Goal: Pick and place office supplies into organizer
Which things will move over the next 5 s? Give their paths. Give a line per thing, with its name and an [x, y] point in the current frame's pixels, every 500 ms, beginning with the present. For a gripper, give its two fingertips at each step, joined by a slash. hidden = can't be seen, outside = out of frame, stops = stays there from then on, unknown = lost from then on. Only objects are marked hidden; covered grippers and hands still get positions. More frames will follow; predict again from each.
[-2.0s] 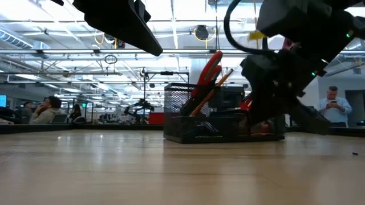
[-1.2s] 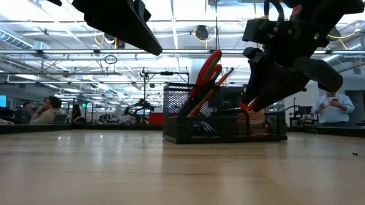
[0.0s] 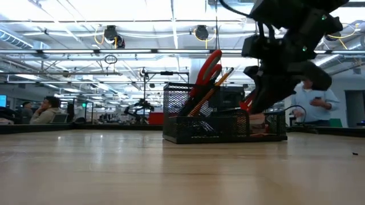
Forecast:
black mesh desk organizer: [220, 120] [220, 120] [221, 120] [219, 120] [218, 120] [218, 120] [226, 120] [234, 120] [236, 120] [235, 120] [232, 120]
pink sticky note pad: [252, 122] [253, 124] [253, 125] [252, 126] [251, 127] [252, 128] [259, 126] [266, 124] [267, 124] [267, 124] [264, 124]
robot's left gripper: outside outside outside outside outside outside outside outside [179, 18]/[177, 17] [200, 82]/[201, 82] [188, 102]/[189, 102]
robot's right gripper: [252, 106]/[252, 106] [252, 118]/[252, 118] [246, 103]/[246, 103] [241, 112]/[241, 112] [248, 126]/[248, 126] [264, 135]/[264, 135] [259, 109]/[259, 109] [255, 77]/[255, 77] [256, 88]/[256, 88] [262, 110]/[262, 110] [261, 112]/[261, 112]

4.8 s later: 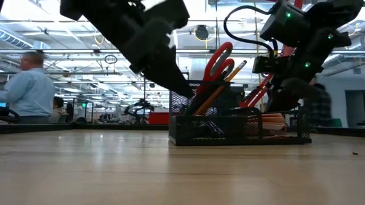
black mesh desk organizer: [234, 120] [228, 121] [227, 121] [226, 121] [226, 121] [226, 121] [226, 120] [224, 120] stops
pink sticky note pad: [266, 124] [261, 125] [259, 124] [259, 124] [259, 124] [259, 124] [259, 124] [256, 124] [255, 123] [254, 119] [255, 102]
robot's left gripper: [193, 95]/[194, 96] [186, 104]/[186, 105] [182, 96]/[181, 97] [213, 25]/[213, 25] [269, 73]/[269, 78] [272, 86]/[271, 119] [257, 103]/[257, 130] [259, 105]/[259, 124] [258, 113]/[262, 127] [264, 110]/[264, 111] [265, 90]/[265, 90]
robot's right gripper: [261, 112]/[261, 112] [264, 110]/[264, 110] [253, 99]/[253, 99] [260, 41]/[260, 41] [283, 31]/[283, 31] [286, 27]/[286, 27] stops

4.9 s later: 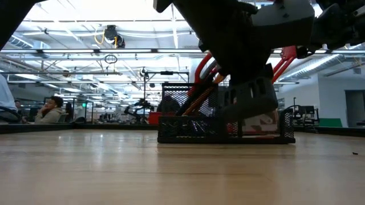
pink sticky note pad: [255, 109] [257, 72] [260, 53] [262, 46] [263, 43] [263, 42] [258, 40] [253, 51] [253, 91] [252, 100] [252, 110]
robot's left gripper: [266, 95]/[266, 95] [269, 57]/[269, 58] [272, 25]/[272, 26] [275, 21]/[275, 22] [284, 8]/[285, 9] [280, 6]/[282, 8] outside outside outside outside outside
robot's right gripper: [285, 26]/[285, 26] [303, 19]/[296, 22] [302, 19]/[284, 18] [277, 27]/[271, 19] [274, 42]/[270, 36] [271, 36]/[271, 36] [260, 48]/[260, 47] [261, 55]/[261, 55] [260, 90]/[260, 90] [248, 103]/[248, 103] [254, 110]/[254, 110]

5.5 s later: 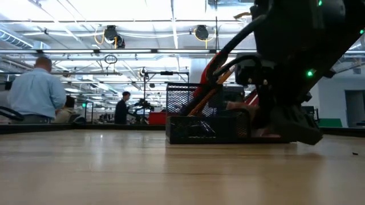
black mesh desk organizer: [225, 120] [229, 120] [233, 120] stops
pink sticky note pad: [251, 119] [257, 124] [262, 129] [265, 134] stops
robot's right gripper: [254, 117]/[254, 117] [261, 132]/[259, 126] [265, 125]/[259, 115] [260, 81]/[255, 77] [260, 103]/[260, 103] [264, 117]/[264, 117] [266, 118]/[266, 118] [263, 44]/[263, 44] outside outside outside

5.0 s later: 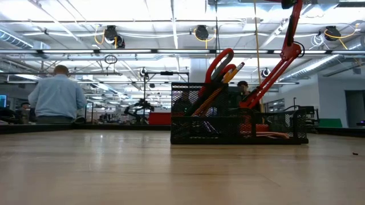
robot's left gripper: outside outside [113, 20]/[113, 20] [105, 45]/[104, 45] [106, 25]/[106, 25] [98, 52]/[98, 52] [88, 53]/[88, 53] [91, 58]/[90, 57] [92, 59]/[92, 59] [93, 60]/[91, 59] [93, 56]/[92, 55]
robot's right gripper: outside outside [285, 32]/[285, 32] [283, 46]/[283, 46] [283, 37]/[283, 37] [292, 30]/[292, 30] [294, 36]/[294, 36] stops

